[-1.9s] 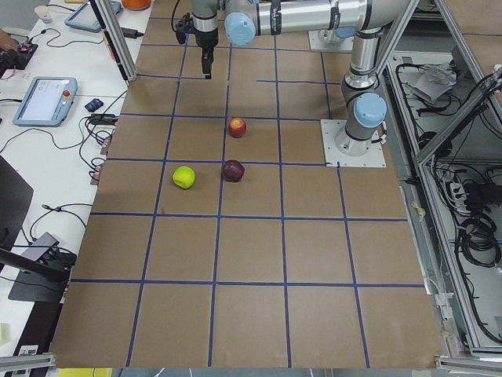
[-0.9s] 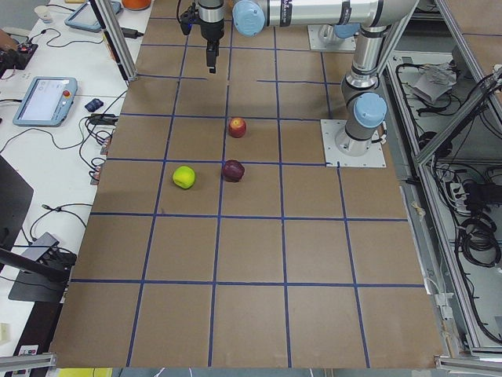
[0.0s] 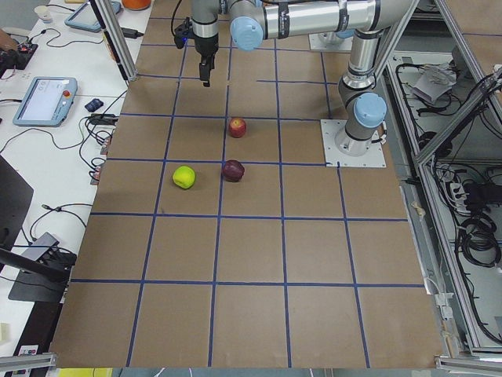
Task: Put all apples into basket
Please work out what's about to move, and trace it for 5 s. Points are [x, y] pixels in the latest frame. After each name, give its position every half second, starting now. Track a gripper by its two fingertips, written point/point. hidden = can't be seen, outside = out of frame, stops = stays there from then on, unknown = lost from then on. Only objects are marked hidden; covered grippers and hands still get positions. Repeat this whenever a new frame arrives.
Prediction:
red-yellow apple: [237, 127] [237, 127] [237, 127] [237, 127] [236, 126] [232, 122] [228, 118] [221, 106] [209, 75] [206, 76] [203, 76]
robot's left gripper: [206, 94]/[211, 77] [216, 117]/[219, 99] [224, 123]/[225, 106] [229, 130]/[230, 113] [234, 132]/[233, 114] [239, 134]/[237, 118] [231, 132]/[229, 120] [219, 113]/[215, 99] [208, 80]/[204, 67] [208, 77]/[203, 65] [200, 72]/[195, 55]
robot's right gripper: outside outside outside outside outside outside outside outside outside outside [213, 3]/outside

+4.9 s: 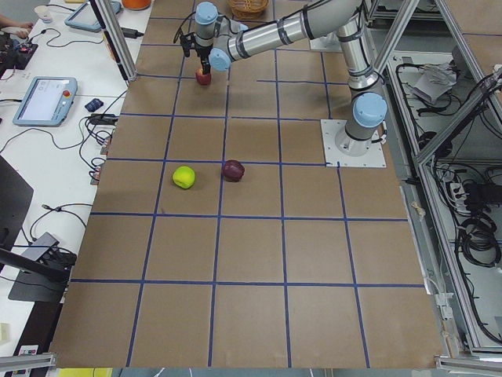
dark red apple: [233, 170] [233, 170] [233, 170] [233, 170] [233, 170] [231, 165] [228, 156] [225, 148] [219, 105] [214, 73] [216, 70]
robot's left gripper: [204, 74]/[199, 58] [194, 80]/[193, 62] [210, 123]/[210, 105] [227, 167]/[230, 147] [232, 176]/[237, 156] [232, 178]/[237, 159] [228, 178]/[232, 160] [223, 155]/[224, 139] [221, 103]/[216, 88] [216, 80]/[209, 66] [218, 78]/[211, 63]
robot's right gripper: outside [200, 32]/[204, 22] [201, 62]/[205, 52] [202, 77]/[205, 66] [201, 86]/[204, 76] [200, 59]/[203, 50] [212, 15]/[214, 7] outside outside outside outside

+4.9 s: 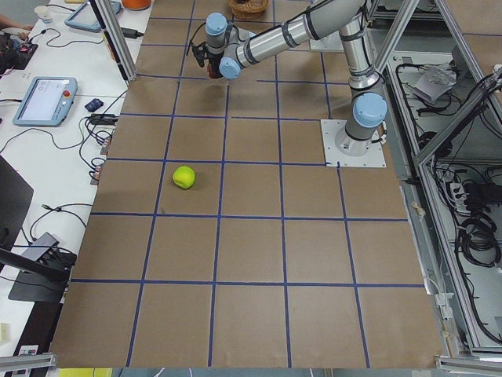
dark red apple: [216, 70] hidden hidden hidden hidden [219, 59] [217, 35] hidden hidden hidden hidden
green apple: [184, 177] [184, 177] [184, 177] [184, 177] [184, 177] [184, 177] [183, 167] [181, 137] [186, 107] [203, 78] [207, 72]
robot's left gripper: [221, 79]/[214, 64] [200, 74]/[195, 55] [198, 93]/[195, 73] [190, 150]/[196, 130] [175, 177]/[185, 159] [177, 180]/[187, 162] [179, 184]/[188, 167] [178, 167]/[183, 154] [180, 104]/[181, 92] [201, 78]/[200, 66] [200, 75]/[200, 60]
robot's right gripper: outside [225, 11]/[223, 2] [212, 40]/[213, 30] [213, 67]/[214, 56] [214, 82]/[214, 71] [215, 75]/[215, 65] [212, 29]/[213, 21] [228, 1]/outside outside outside outside

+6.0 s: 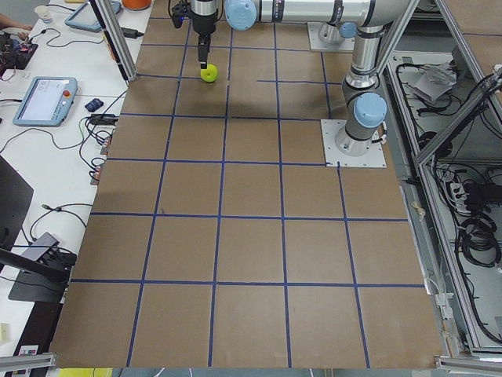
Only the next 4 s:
green apple: [209, 73] [208, 70] [208, 67] hidden hidden hidden hidden hidden [242, 5]
robot's left gripper: [204, 69]/[206, 53] [209, 65]/[211, 49] [218, 66]/[218, 49] [219, 65]/[218, 49] [218, 65]/[217, 49] [219, 66]/[218, 49] [226, 68]/[225, 52] [233, 71]/[232, 55] [223, 68]/[222, 51]
robot's right gripper: [207, 54]/[208, 45] [207, 73]/[209, 64] [207, 74]/[207, 67] [214, 30]/[215, 23] [234, 4]/outside outside outside outside outside

